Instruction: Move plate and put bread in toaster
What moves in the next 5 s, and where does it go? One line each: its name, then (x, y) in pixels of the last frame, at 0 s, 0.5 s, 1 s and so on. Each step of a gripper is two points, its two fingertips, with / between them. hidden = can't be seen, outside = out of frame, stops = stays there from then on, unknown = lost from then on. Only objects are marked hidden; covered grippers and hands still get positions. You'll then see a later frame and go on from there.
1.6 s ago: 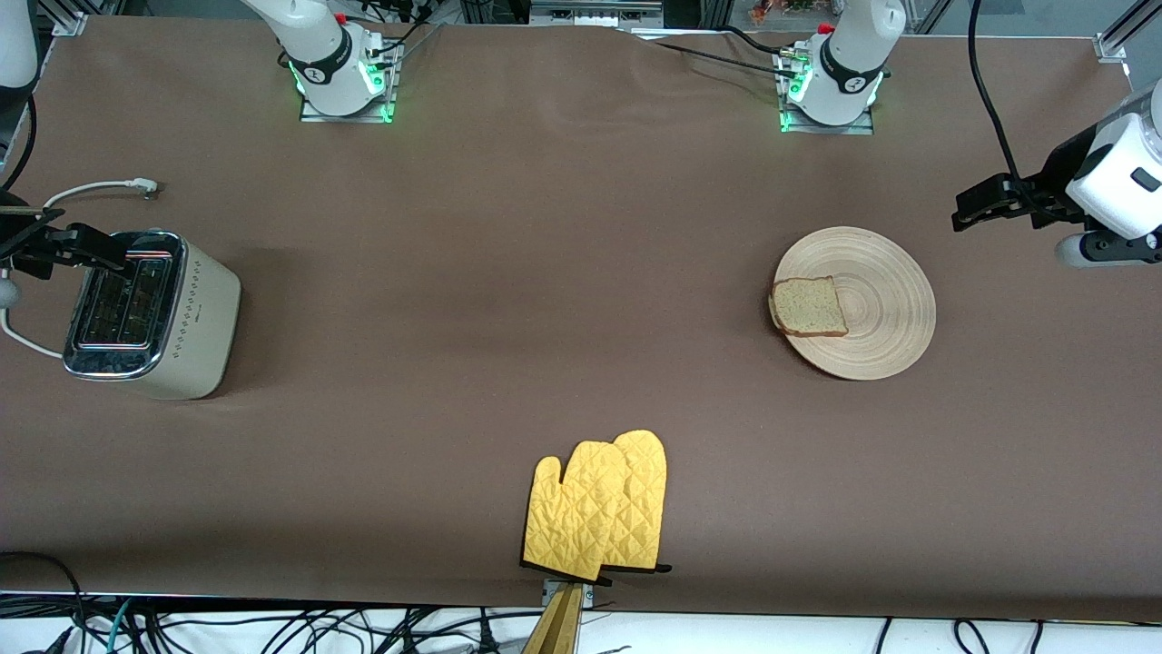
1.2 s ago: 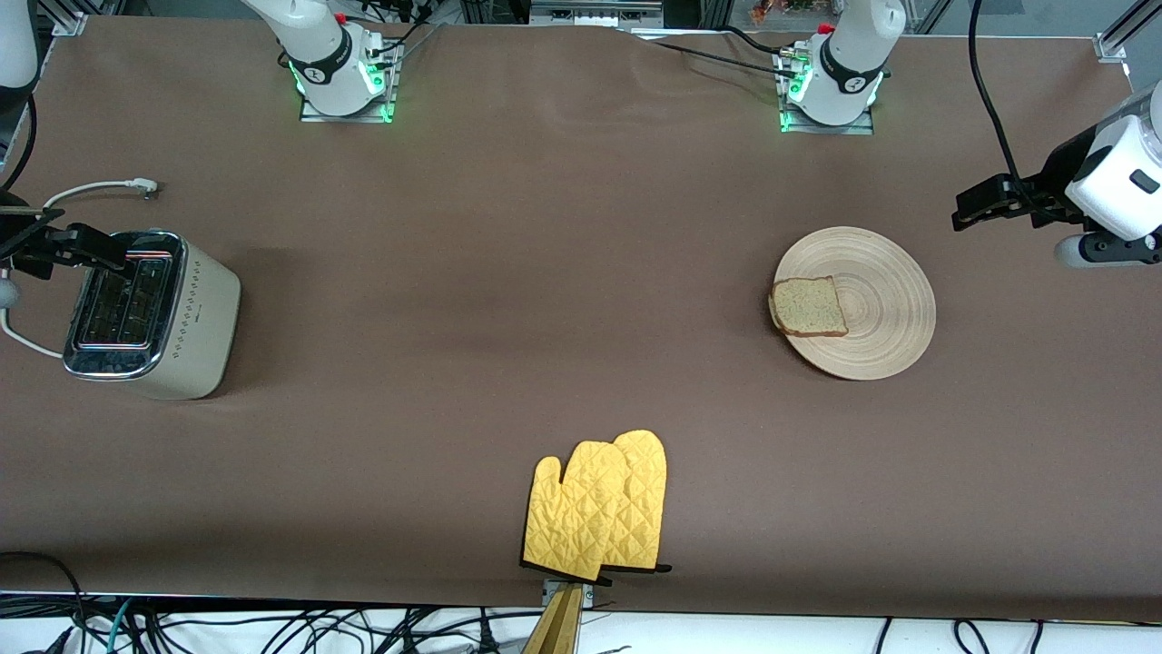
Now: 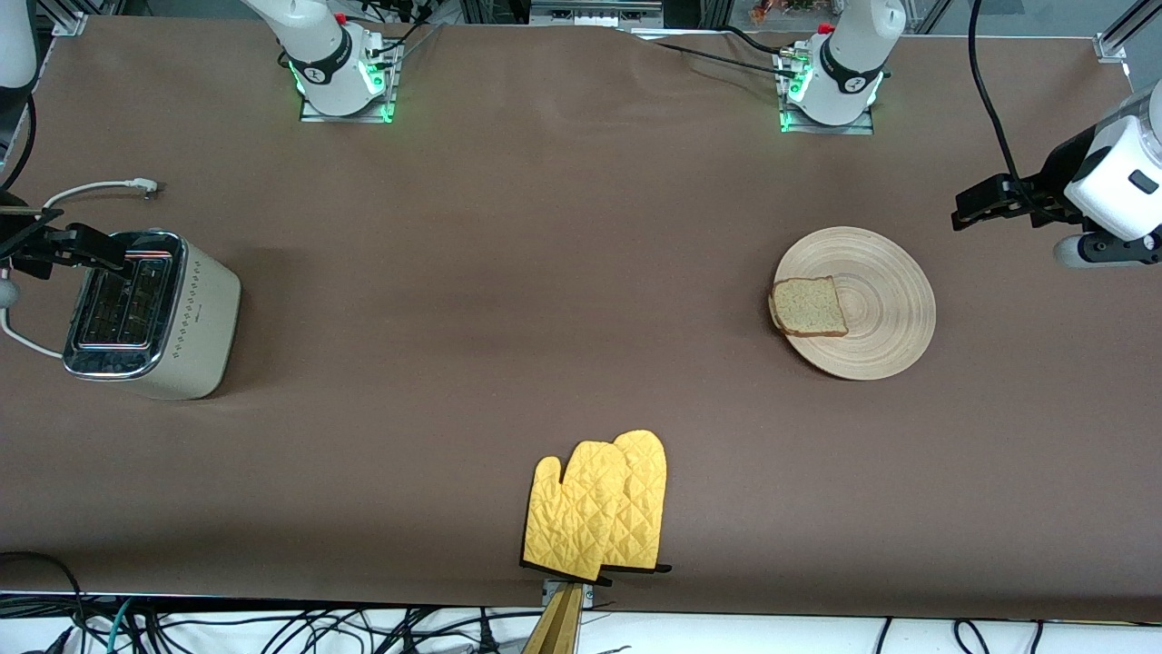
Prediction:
robot's left gripper: (957, 222)/(1029, 218) (957, 222)/(1028, 218) (956, 222)/(1027, 219) (955, 222)/(1026, 219) (955, 222)/(1026, 219) (955, 221)/(1025, 218) (955, 221)/(1025, 217) (958, 221)/(1029, 217) (961, 227)/(1030, 221) (1049, 233)/(1099, 234) (1047, 264)/(1083, 272)

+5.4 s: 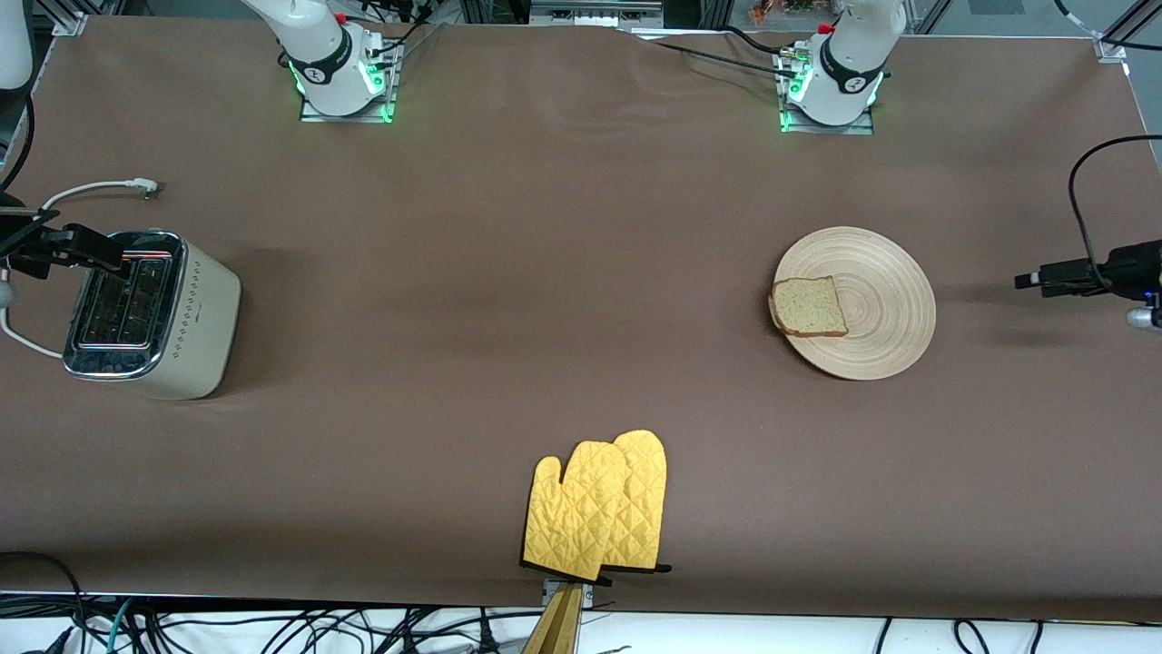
round wooden plate: (853, 302) (853, 302) (853, 302) (853, 302) (853, 302) (852, 302) (845, 302) (825, 302) (790, 308) (750, 316) (698, 319)
slice of bread: (808, 305) (808, 305) (808, 305) (808, 305) (808, 305) (807, 305) (801, 302) (777, 300) (740, 302) (701, 310) (649, 316)
robot's left gripper: (1015, 283)/(1040, 291) (957, 289)/(972, 296) (918, 295)/(930, 305) (910, 298)/(920, 311) (900, 300)/(907, 309) (898, 304)/(900, 307) (897, 304)/(899, 307) (870, 312)/(872, 316) (841, 323)/(842, 325) (808, 331)/(809, 334) (757, 334)/(758, 336)

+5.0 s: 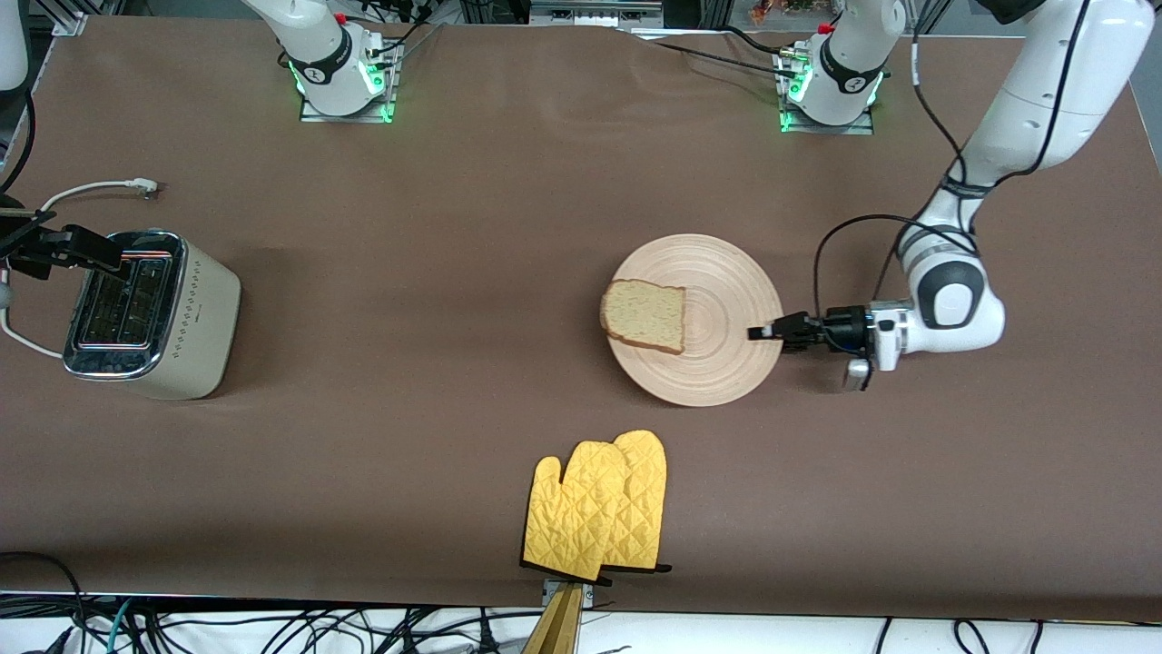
round wooden plate: (694, 320) (612, 314) (559, 314) (543, 320) (535, 332) (539, 343) stops
slice of bread: (645, 316) (564, 311) (513, 313) (499, 321) (492, 334) (497, 347) stops
robot's left gripper: (750, 334)/(751, 336) (656, 324)/(658, 326) (601, 321)/(604, 323) (584, 328)/(587, 330) (591, 340)/(593, 341) (594, 346)/(598, 349) (601, 341)/(614, 350) (700, 350)/(718, 361) (799, 322)/(831, 336) (861, 278)/(911, 293) (929, 218)/(991, 226)
robot's right gripper: (51, 272)/(124, 273) (56, 274)/(128, 275) (62, 276)/(134, 277) (80, 286)/(150, 286) (144, 304)/(207, 300) (265, 332)/(320, 330) (352, 367)/(405, 366) (400, 376)/(451, 374) (423, 368)/(471, 364) (432, 365)/(480, 359) (442, 362)/(485, 356)

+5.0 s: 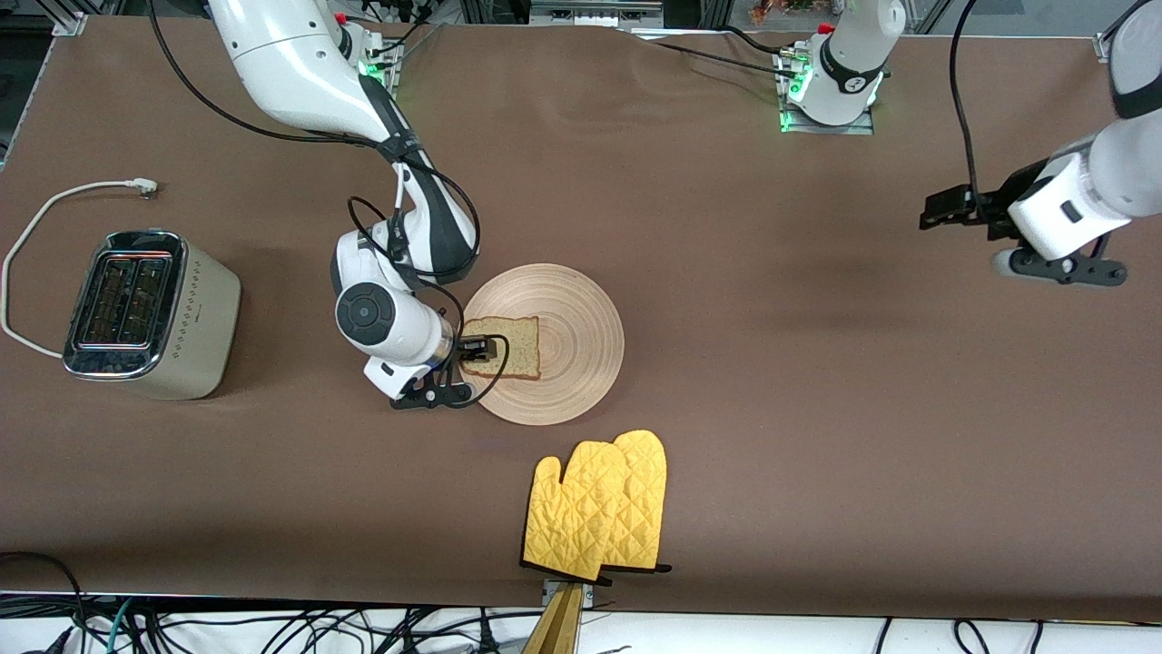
slice of bread: (497, 347) (497, 347) (498, 347) (503, 347) (507, 347) (504, 350) (474, 347) (377, 328) (245, 305) (169, 296) (127, 295)
robot's left gripper: (925, 222)/(987, 231) (952, 207)/(1019, 210) (948, 208)/(1016, 210) (958, 216)/(1027, 218) (966, 221)/(1036, 221) (965, 230)/(1035, 230) stops
robot's right gripper: (442, 362)/(485, 356) (448, 359)/(488, 354) (453, 359)/(487, 354) (460, 358)/(482, 355) (471, 356)/(472, 356) (470, 360)/(472, 359) (445, 343)/(446, 343) (344, 318)/(346, 318) (193, 295)/(195, 295) (85, 276)/(88, 276) (40, 277)/(43, 277)

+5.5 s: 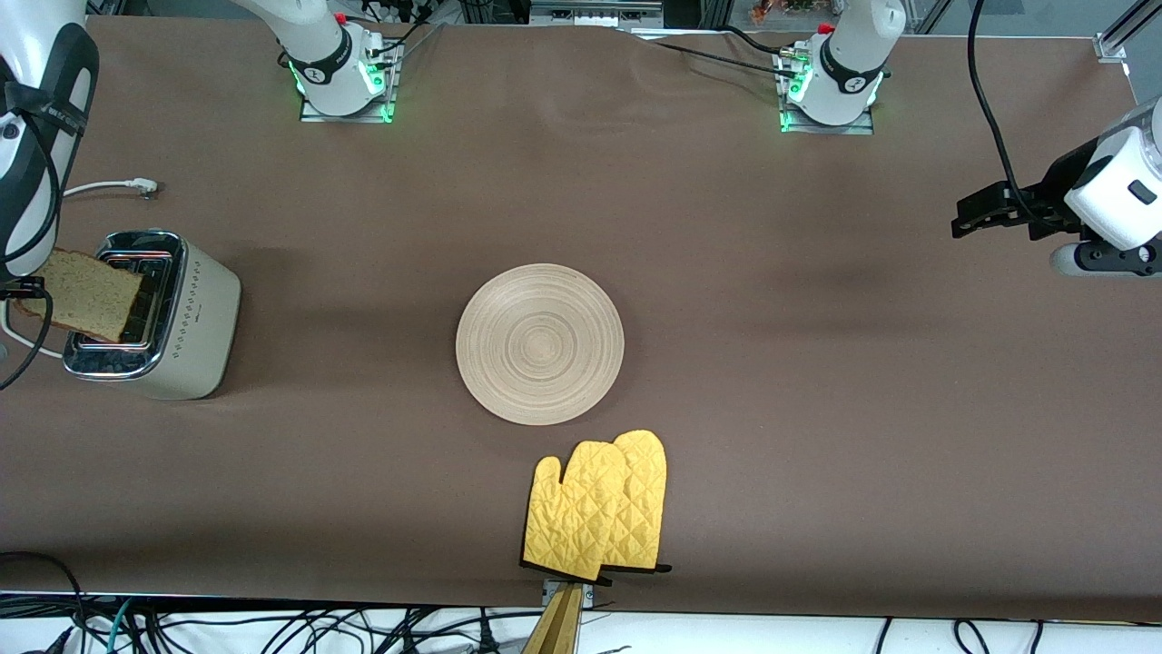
slice of bread: (84, 294) (86, 296) (74, 290) (65, 288) (62, 293) (75, 300) (92, 307) (101, 308) stops
robot's right gripper: (21, 289)/(24, 289) (29, 292)/(32, 292) (4, 283)/(7, 283) outside outside (15, 300)/(18, 300) (67, 323)/(70, 322) (75, 334)/(97, 333) (27, 339)/(96, 336) outside/(60, 313) (40, 334)/(117, 324)

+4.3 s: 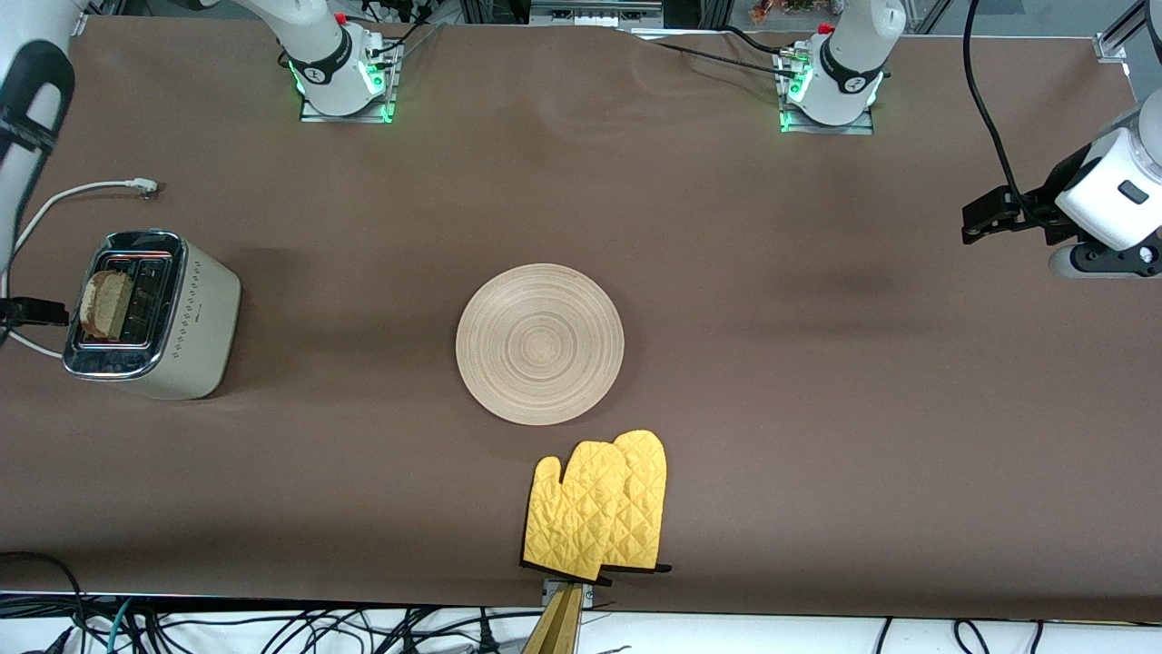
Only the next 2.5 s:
robot's right gripper: outside/(64, 318) (25, 331)/(101, 321) (83, 323)/(154, 319) (103, 288)/(168, 278) (59, 262)/(133, 252) (83, 250)/(155, 242)

